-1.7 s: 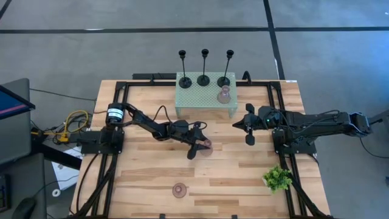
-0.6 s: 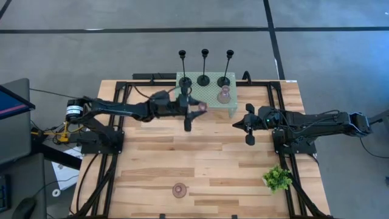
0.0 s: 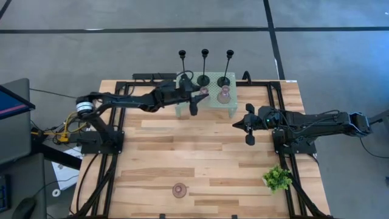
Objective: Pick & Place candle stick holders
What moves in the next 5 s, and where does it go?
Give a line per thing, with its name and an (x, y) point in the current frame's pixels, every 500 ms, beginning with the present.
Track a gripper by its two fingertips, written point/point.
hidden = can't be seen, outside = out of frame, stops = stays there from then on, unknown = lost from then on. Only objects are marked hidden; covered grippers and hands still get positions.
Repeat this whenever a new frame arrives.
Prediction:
robot's left gripper: (206, 88)/(208, 94) (210, 85)/(212, 90) (209, 86)/(211, 91) (209, 86)/(211, 92) (208, 85)/(211, 92) (207, 84)/(211, 93) (207, 85)/(212, 95) (200, 85)/(204, 96) (183, 95)/(187, 105) (179, 129)/(178, 138) (173, 150)/(168, 158)

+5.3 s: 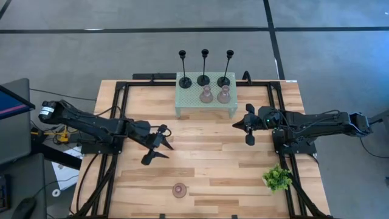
robot's left gripper: (173, 150)/(169, 157) (173, 150)/(169, 157) (171, 159)/(166, 166) (172, 170)/(166, 176) (173, 173)/(167, 180) (173, 173)/(167, 180) (174, 174)/(167, 181) (173, 175)/(167, 182) (175, 173)/(168, 182) (177, 180)/(168, 190) (186, 184)/(177, 194)

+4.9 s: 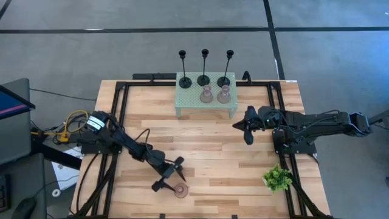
pink glass candlestick holder: (181, 190) (181, 190) (181, 190) (181, 190) (182, 190) (183, 175) (185, 160) (187, 142) (188, 118) (189, 95) (188, 95)
robot's left gripper: (185, 183)/(176, 193) (189, 188)/(180, 198) (188, 190)/(181, 199) (187, 191)/(182, 198) (187, 191)/(183, 197) (188, 191)/(184, 196) (190, 181)/(187, 186) (191, 134)/(190, 140) (192, 94)/(194, 99) (192, 88)/(195, 92) (190, 88)/(193, 92)

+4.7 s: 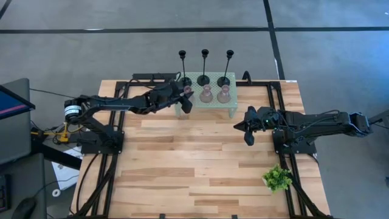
robot's left gripper: (190, 88)/(193, 92) (190, 89)/(193, 92) (190, 88)/(193, 92) (190, 87)/(194, 92) (190, 87)/(194, 92) (189, 86)/(195, 92) (187, 80)/(194, 88) (197, 103)/(198, 110) (193, 110)/(193, 110) (189, 104)/(189, 104) (192, 101)/(192, 101)

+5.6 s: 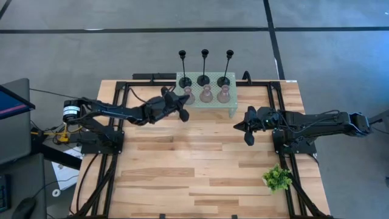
robot's left gripper: (190, 96)/(190, 96) (189, 95)/(189, 95) (188, 93)/(188, 93) (192, 99)/(192, 99) (195, 120)/(195, 120) (180, 121)/(180, 121) (176, 130)/(176, 130) (176, 131)/(176, 131) (171, 136)/(171, 136) (155, 138)/(155, 138) (153, 142)/(153, 142)
robot's right gripper: (233, 127)/(233, 127) (233, 127)/(233, 127) (233, 127)/(233, 127) (233, 127)/(233, 127) (233, 127)/(233, 127) (233, 127)/(233, 127) (232, 126)/(232, 126) (232, 126)/(232, 126) (235, 126)/(235, 126) (241, 128)/(241, 128) (248, 129)/(248, 129)

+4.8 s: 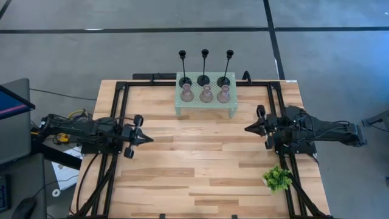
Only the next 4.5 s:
robot's right gripper: (244, 129)/(244, 129) (254, 130)/(254, 130) (250, 132)/(250, 132) (246, 134)/(246, 134) stops

